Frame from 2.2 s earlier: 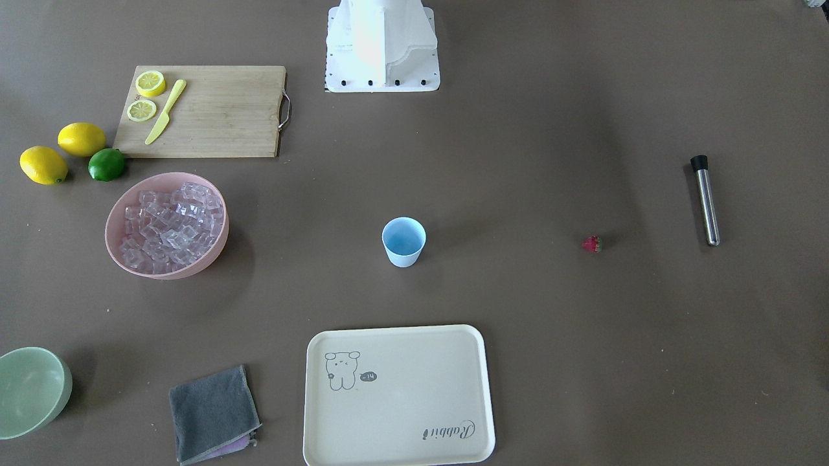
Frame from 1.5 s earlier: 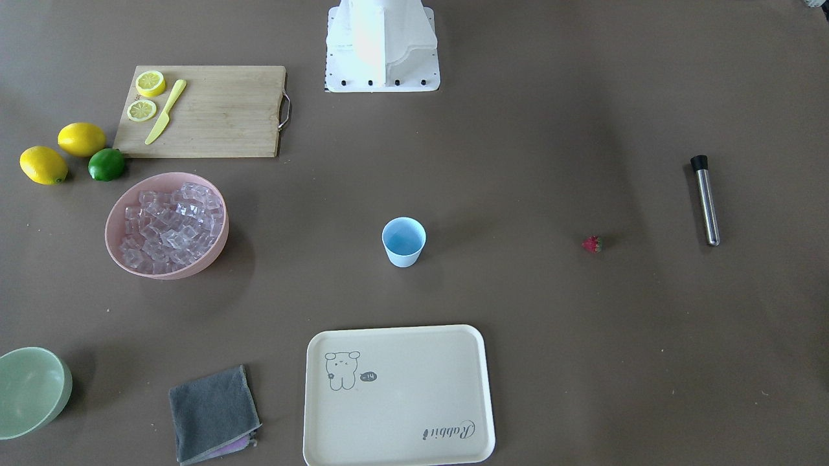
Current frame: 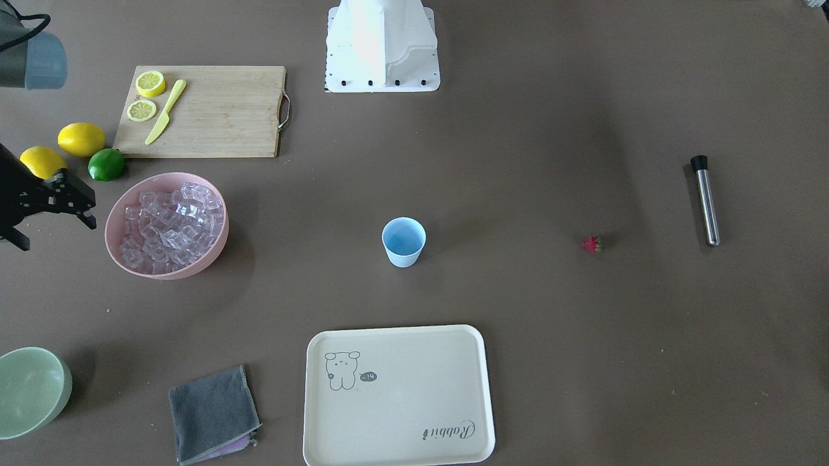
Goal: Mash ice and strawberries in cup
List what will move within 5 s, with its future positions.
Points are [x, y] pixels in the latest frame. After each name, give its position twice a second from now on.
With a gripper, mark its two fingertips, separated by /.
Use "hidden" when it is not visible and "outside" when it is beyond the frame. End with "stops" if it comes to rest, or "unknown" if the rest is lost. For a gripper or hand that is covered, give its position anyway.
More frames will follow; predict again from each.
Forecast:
clear ice cube: [175, 241] [175, 241] [175, 241] [175, 241] [175, 241] [175, 241] [173, 242] [170, 243] [225, 237] [290, 231] [341, 228]
robot's right gripper: [94, 227]/[31, 246] [163, 229]/[107, 245] [183, 224]/[135, 242] [191, 224]/[148, 242] [199, 229]/[157, 247] [195, 234]/[160, 249] [192, 236]/[162, 249] [184, 241]/[161, 251] [196, 243]/[171, 251] [283, 231]/[258, 236] [366, 232]/[341, 233]

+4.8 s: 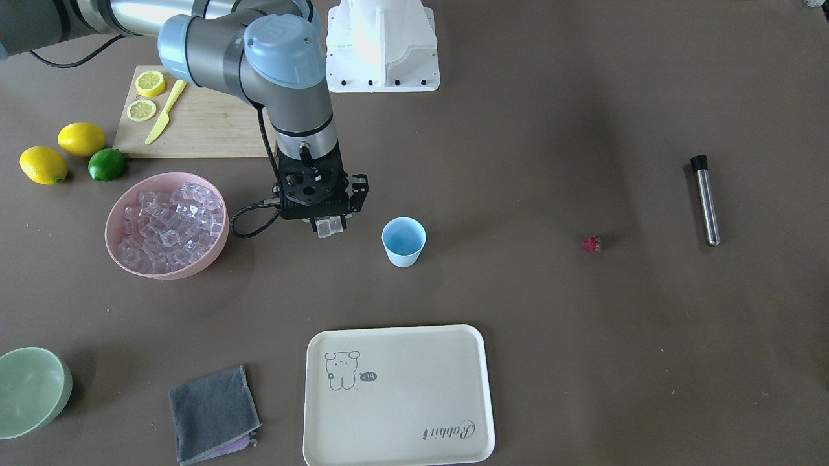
clear ice cube: [329, 227] [360, 230] [390, 234] [399, 237] [402, 241] stops
robot's right gripper: [340, 228]/[315, 231] [390, 232]/[365, 232] [410, 239]/[386, 240] [409, 237]/[386, 237] [410, 237]/[386, 237] [422, 232]/[375, 233] [362, 221]/[313, 226] [231, 224]/[180, 231] [168, 222]/[115, 235] [165, 217]/[114, 233] [168, 215]/[127, 231]

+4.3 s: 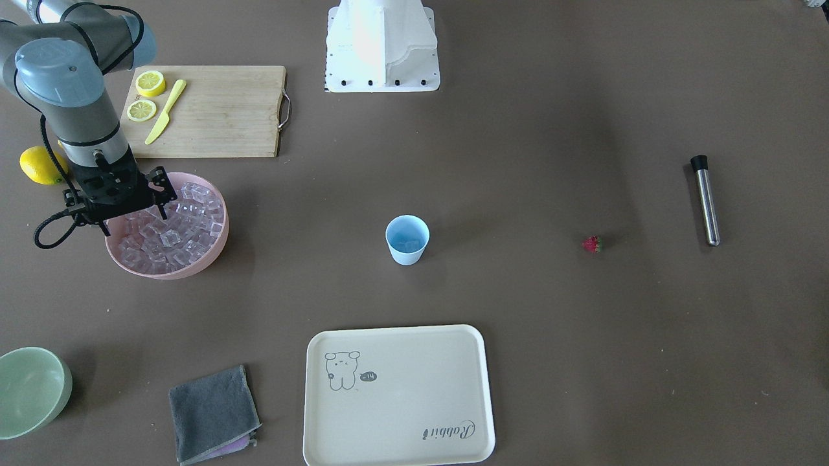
clear ice cube: [159, 214] [159, 214] [159, 214] [159, 214] [161, 213] [162, 212] [212, 214] [310, 214] [385, 210] [399, 214] [405, 222]
robot's right gripper: [162, 220]/[110, 235] [168, 215]/[121, 232] [169, 214]/[134, 228] [166, 210]/[138, 222] [167, 211]/[147, 219] [164, 211]/[152, 217] [212, 221]/[200, 226] [324, 217]/[312, 220] [401, 214]/[389, 216] [411, 219]/[399, 221] [415, 227]/[403, 230]

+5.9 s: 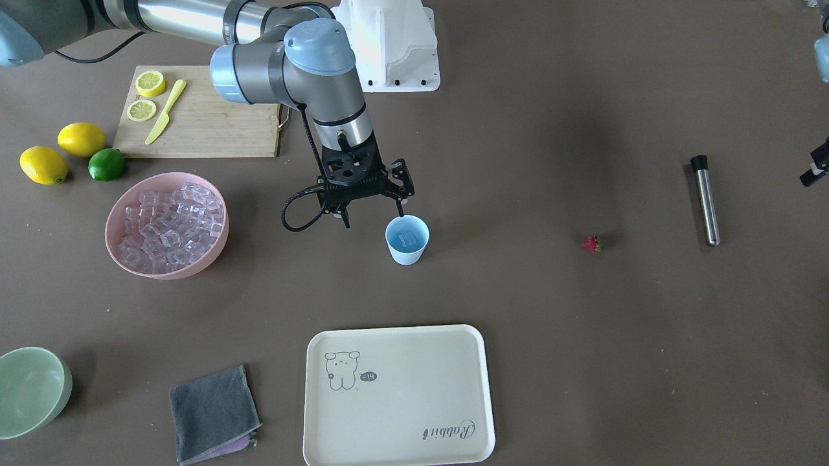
robot's left gripper: outside/[807, 183] [749, 219]/[705, 213] [655, 232]/[613, 224] [605, 250]/[563, 242] [605, 256]/[564, 250] [608, 257]/[568, 251] [604, 257]/[571, 253] [594, 257]/[584, 255] [601, 256]/[585, 253] [611, 250]/[578, 246] [598, 245]/[570, 241]
robot's right gripper: [401, 218]/[353, 228] [301, 225]/[249, 239] [164, 236]/[107, 254] [47, 221]/outside outside outside outside outside outside outside outside

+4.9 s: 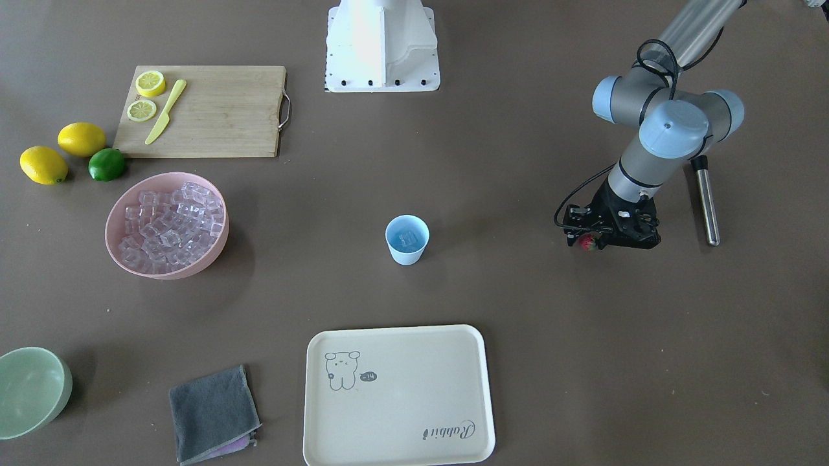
red strawberry: [587, 242] [585, 240] [546, 236] [484, 231] [423, 226] [410, 233] [404, 242] stops
robot's left gripper: [599, 246]/[569, 242] [592, 243]/[576, 241] [559, 227]/[543, 225] [472, 208]/[454, 208] [426, 225]/[408, 223] [420, 227]/[396, 225] [479, 232]/[441, 231] [660, 230]/[624, 231] [760, 211]/[721, 210] [758, 228]/[721, 226] [732, 230]/[696, 227]

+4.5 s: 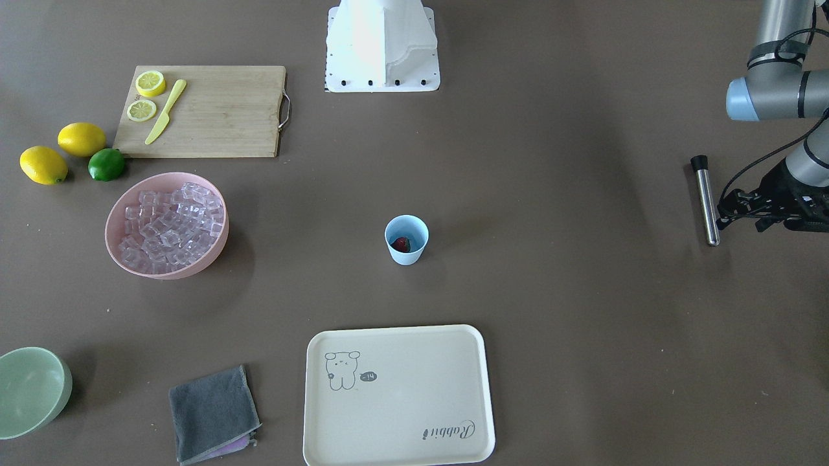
steel muddler with black tip: [706, 201] [706, 201] [706, 201] [703, 201] [701, 207] [706, 239] [710, 271] [647, 274] [519, 245] [463, 235] [407, 224]
robot's left gripper: [757, 229]/[720, 226] [730, 230]/[695, 227] [717, 223]/[685, 218] [709, 218]/[691, 215] [703, 221]/[691, 218] [701, 246]/[687, 243] [746, 302]/[726, 298] [658, 297]/[635, 292] [516, 272]/[493, 267] [430, 253]/[410, 250] [406, 243]/[388, 239]

